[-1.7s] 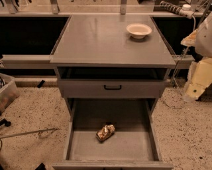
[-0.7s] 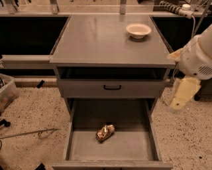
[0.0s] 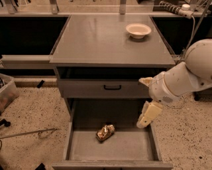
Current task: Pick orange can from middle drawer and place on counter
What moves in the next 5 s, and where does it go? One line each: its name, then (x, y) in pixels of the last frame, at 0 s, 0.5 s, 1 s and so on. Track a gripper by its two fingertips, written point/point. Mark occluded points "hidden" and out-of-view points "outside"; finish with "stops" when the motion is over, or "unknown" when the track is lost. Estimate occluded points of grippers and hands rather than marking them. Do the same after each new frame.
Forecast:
robot gripper with cream fingers: (139, 80)/(140, 126) (137, 82)/(138, 128) (129, 92)/(129, 136) (119, 104)/(117, 144) (116, 104)/(112, 143) (113, 104)/(109, 142) (109, 107)/(106, 142) (105, 110)/(104, 143) (104, 113)/(103, 145) (103, 114)/(103, 145) (103, 115)/(102, 144)

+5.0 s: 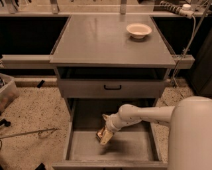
crumpled orange can: (106, 132) (106, 132) (106, 132) (104, 133) (104, 131) (105, 127) (107, 122) (107, 120) (107, 115) (104, 97) (100, 72)
robot gripper with cream fingers: (103, 115)/(102, 144) (102, 116)/(101, 144) (103, 117)/(103, 145) (100, 123)/(101, 141) (102, 124)/(102, 137) (104, 122)/(104, 133) (107, 116)/(106, 129) (107, 113)/(106, 126) (106, 107)/(105, 122) (103, 87)/(104, 105) (99, 61)/(100, 82)

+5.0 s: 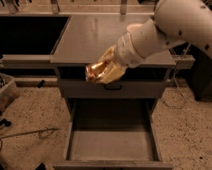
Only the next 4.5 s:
crumpled orange can: (100, 72) (99, 64) (100, 55) (106, 48) (109, 46) (108, 43) (107, 42) (106, 42) stops
robot gripper with cream fingers: (99, 61)/(100, 82) (97, 53)/(100, 74) (98, 43)/(100, 63) (105, 38)/(105, 56) (108, 37)/(107, 53) (107, 33)/(106, 50) (107, 33)/(105, 48) (106, 34)/(103, 48) (105, 35)/(102, 49) (105, 36)/(102, 49)

